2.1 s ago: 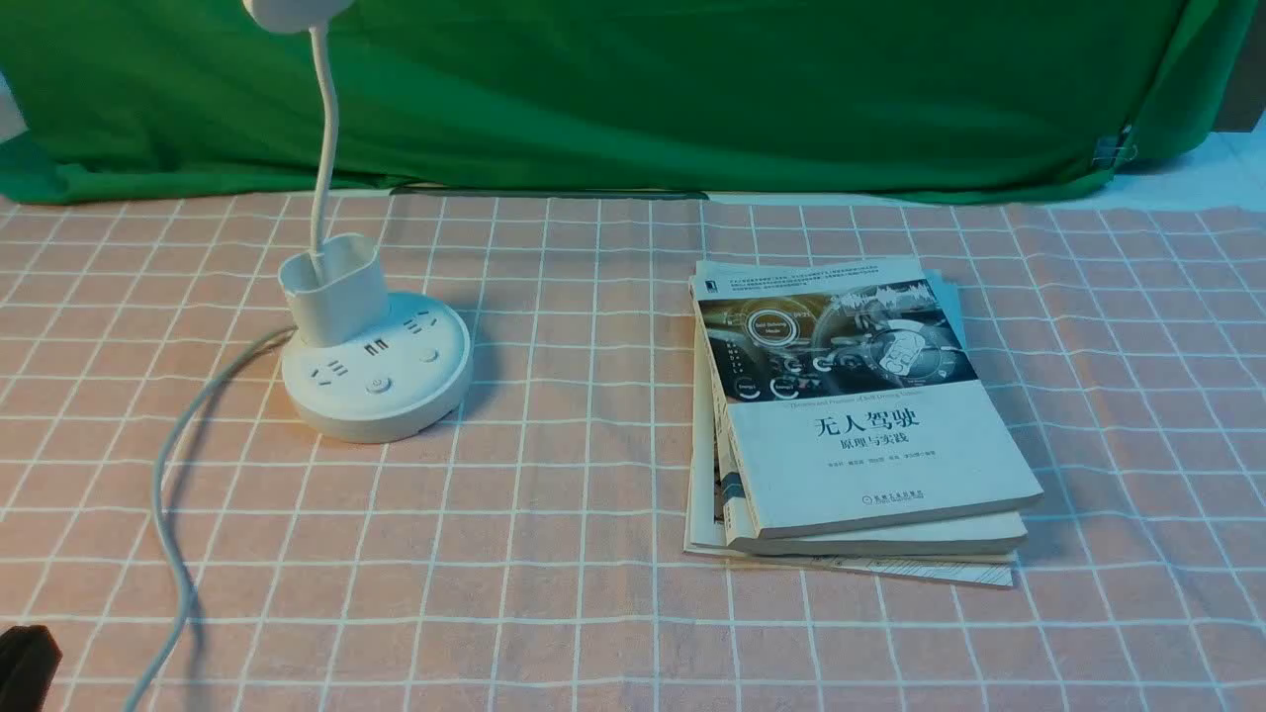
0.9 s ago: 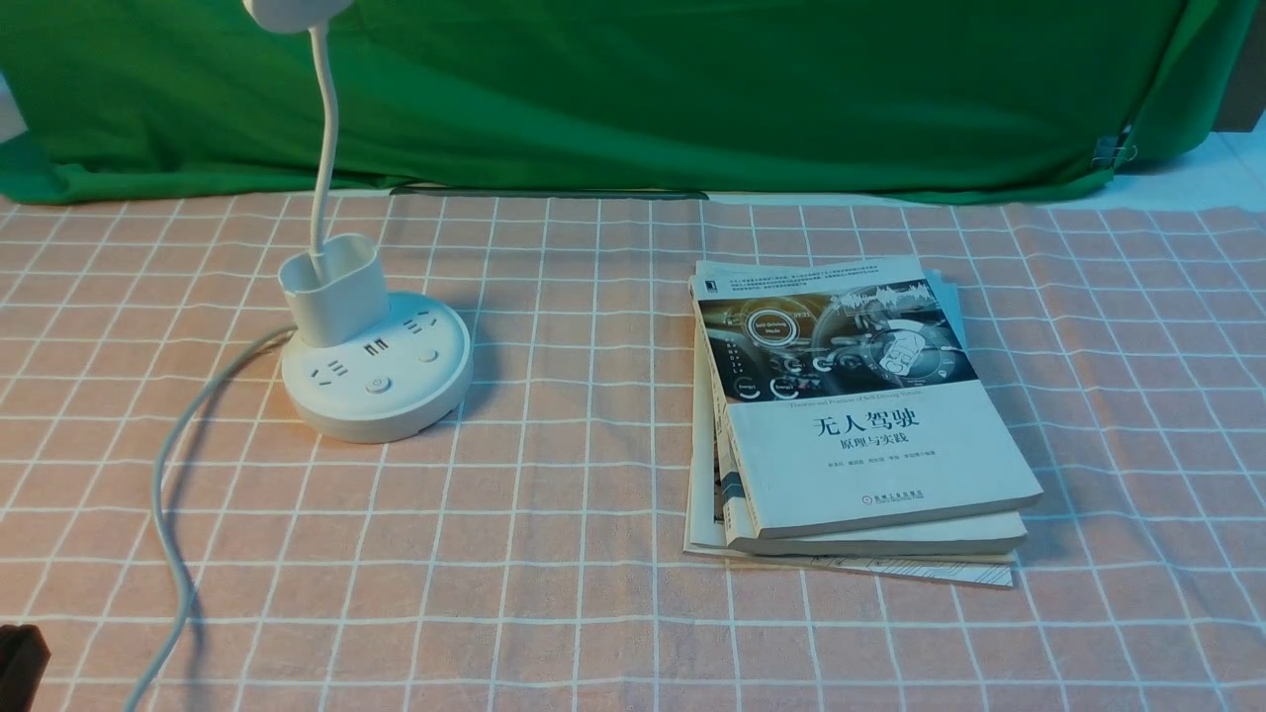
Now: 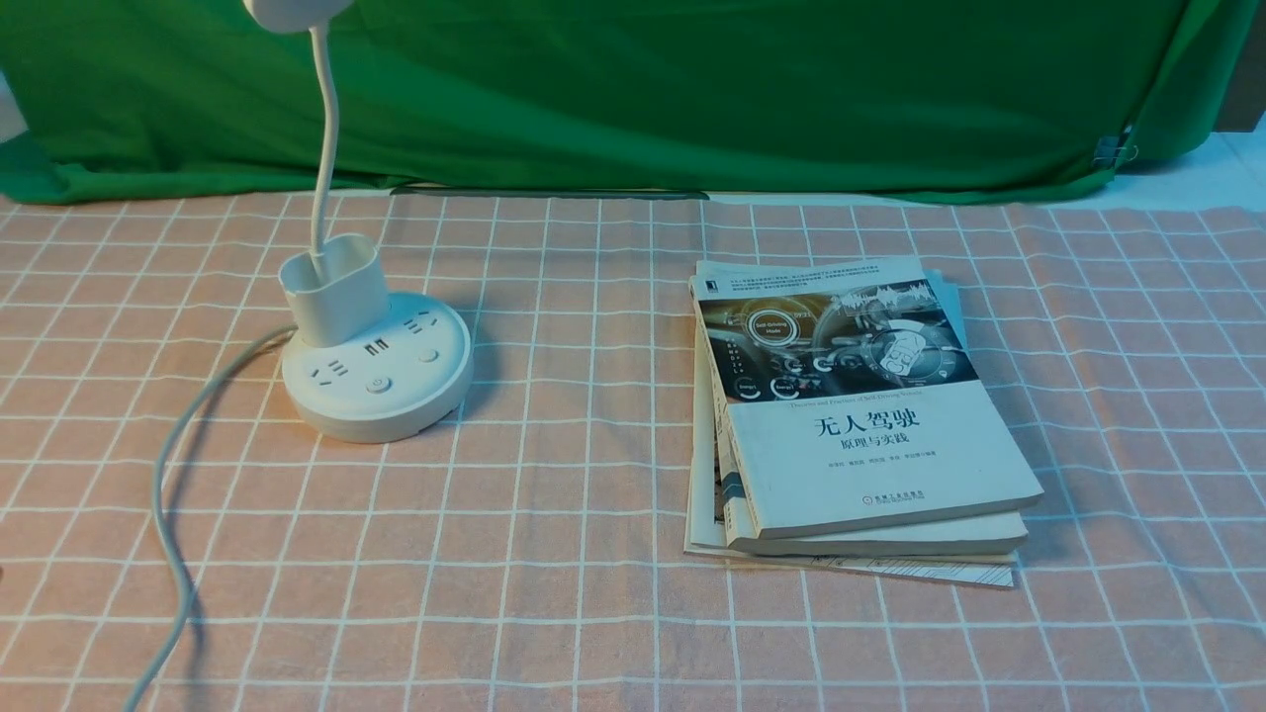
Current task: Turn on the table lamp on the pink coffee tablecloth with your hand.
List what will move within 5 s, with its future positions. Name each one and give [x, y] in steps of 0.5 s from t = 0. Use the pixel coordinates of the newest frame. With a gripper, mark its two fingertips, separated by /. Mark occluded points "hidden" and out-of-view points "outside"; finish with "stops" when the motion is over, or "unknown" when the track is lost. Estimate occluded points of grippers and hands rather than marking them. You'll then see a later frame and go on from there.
robot's left gripper: outside outside outside outside [329, 342]/[333, 342] [421, 323]/[424, 323] [427, 338]/[430, 338] [439, 335]/[442, 335] [446, 339]/[449, 339] [441, 302]/[445, 302] [431, 339]/[434, 339]

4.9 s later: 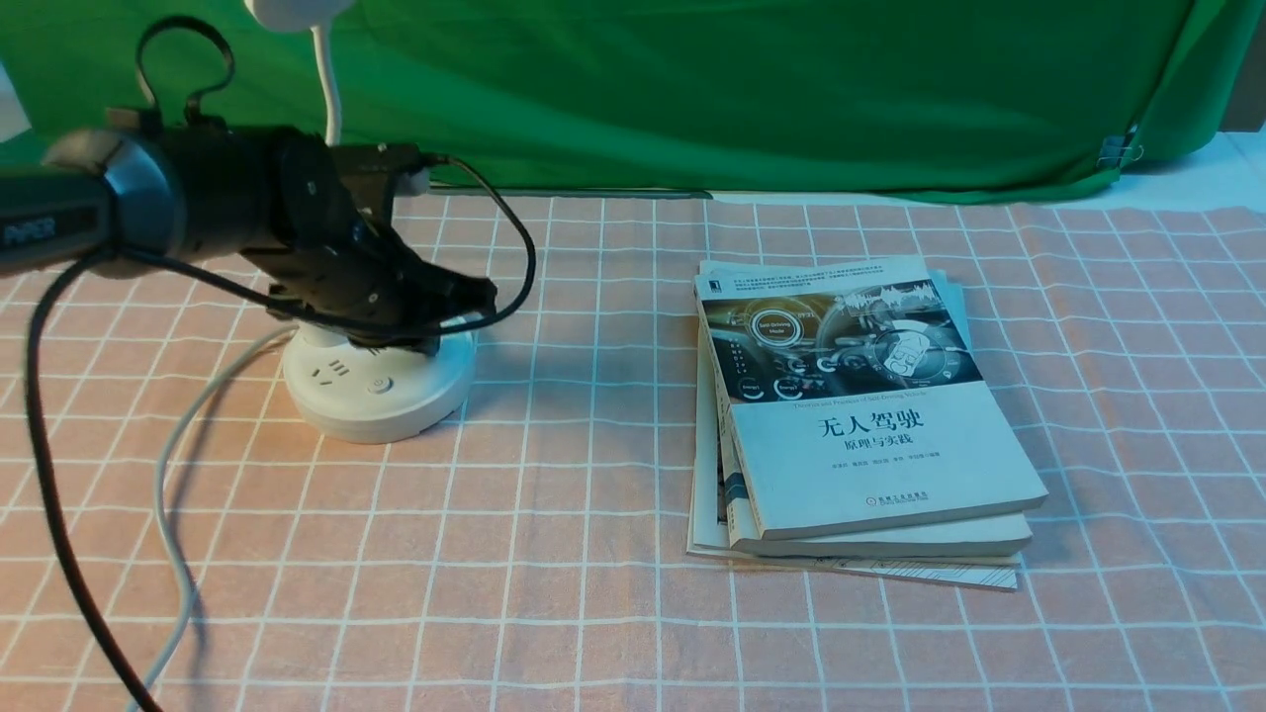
robot's left gripper: [431, 330]/[434, 330] [440, 327]/[443, 327] [451, 316]/[454, 316] [450, 355]/[454, 356] [217, 194]/[222, 197] outside outside outside outside outside outside

